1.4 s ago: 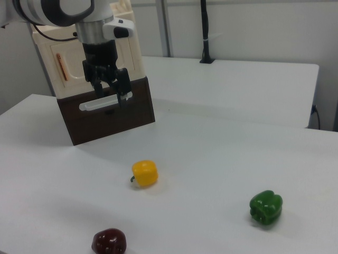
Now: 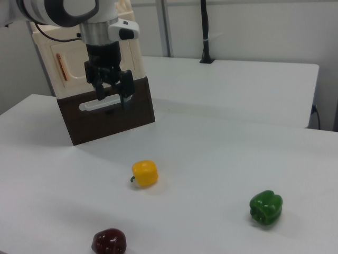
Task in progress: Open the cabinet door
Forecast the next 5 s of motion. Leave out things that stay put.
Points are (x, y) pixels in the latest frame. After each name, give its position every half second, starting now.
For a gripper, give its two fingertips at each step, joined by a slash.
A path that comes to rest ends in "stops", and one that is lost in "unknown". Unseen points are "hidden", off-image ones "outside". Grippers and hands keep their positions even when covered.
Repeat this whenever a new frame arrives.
cream cabinet door with orange handle: (95, 58) (95, 58) (95, 58) (95, 58) (95, 58) (95, 58) (95, 58) (95, 58) (102, 60) (108, 62) (115, 64)
gripper: (125, 109)/(103, 100) (122, 106)/(97, 93) (117, 96)/(88, 87) (88, 67)/(63, 64) (78, 64)/(55, 64) (74, 63)/(57, 65) (66, 68)/(61, 69) (65, 68)/(61, 69) (69, 74)/(65, 75) (102, 91)/(85, 90) (124, 97)/(100, 92)

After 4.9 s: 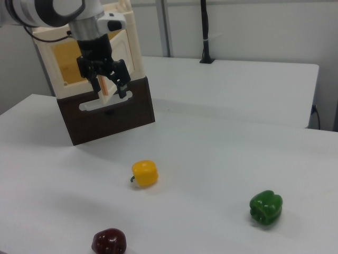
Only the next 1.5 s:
cream cabinet door with orange handle: (114, 64) (118, 64) (122, 64) (124, 63)
gripper: (123, 97)/(99, 92) (117, 100)/(95, 94) (122, 109)/(100, 101) (127, 109)/(105, 102)

